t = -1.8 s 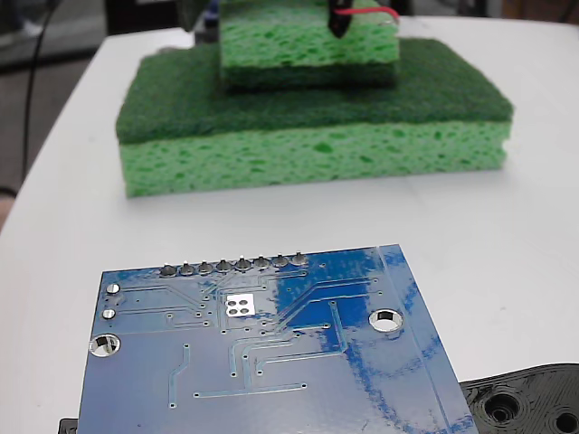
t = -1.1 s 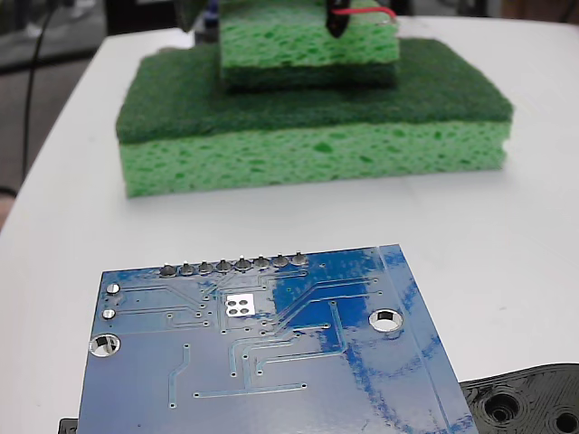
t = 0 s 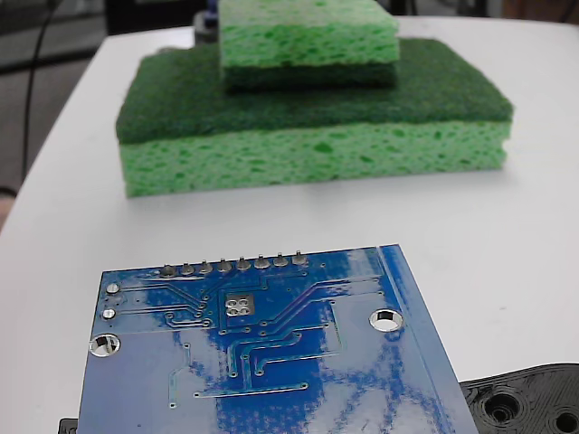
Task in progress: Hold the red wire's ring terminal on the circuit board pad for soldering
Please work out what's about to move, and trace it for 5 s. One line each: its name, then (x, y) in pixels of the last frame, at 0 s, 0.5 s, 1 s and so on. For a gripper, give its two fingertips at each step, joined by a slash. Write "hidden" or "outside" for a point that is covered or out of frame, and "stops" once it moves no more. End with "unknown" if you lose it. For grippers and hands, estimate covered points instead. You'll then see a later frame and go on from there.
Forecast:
red wire with ring terminal: hidden (250, 4) (252, 154) (264, 184) (270, 209) (252, 214) (240, 221) (249, 226) (257, 231) stops
metal soldering iron: hidden hidden hidden hidden hidden hidden hidden hidden hidden (416, 187) (409, 234)
black robot gripper: outside (195, 2)/(221, 5) (175, 115)/(208, 119) (186, 141)/(218, 144) (191, 163)/(222, 166) (176, 169)/(207, 172) (167, 176)/(199, 179) (175, 181)/(207, 184) (182, 188)/(214, 191) (182, 193)/(215, 195) (183, 193)/(215, 196)

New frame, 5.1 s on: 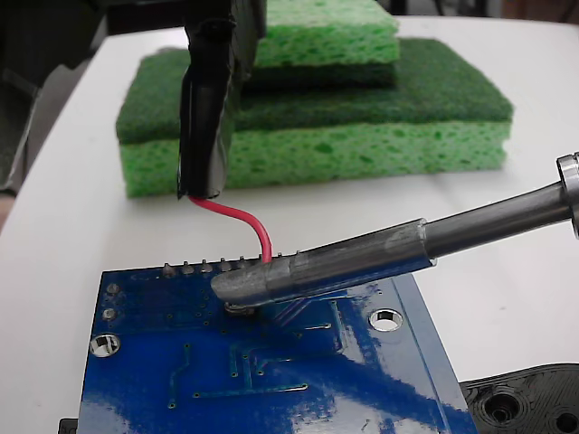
red wire with ring terminal: (257, 234) (258, 233) (258, 232) (259, 231) (266, 130) (310, 22) hidden hidden hidden (394, 14) (389, 14)
black robot gripper: (183, 193)/(215, 196) (183, 193)/(216, 195) (183, 192)/(216, 194) (184, 191)/(216, 193) (191, 97)/(223, 106) (257, 18)/(271, 21) (317, 5)/(325, 7) outside outside (346, 33)/(356, 35) (343, 33)/(354, 34)

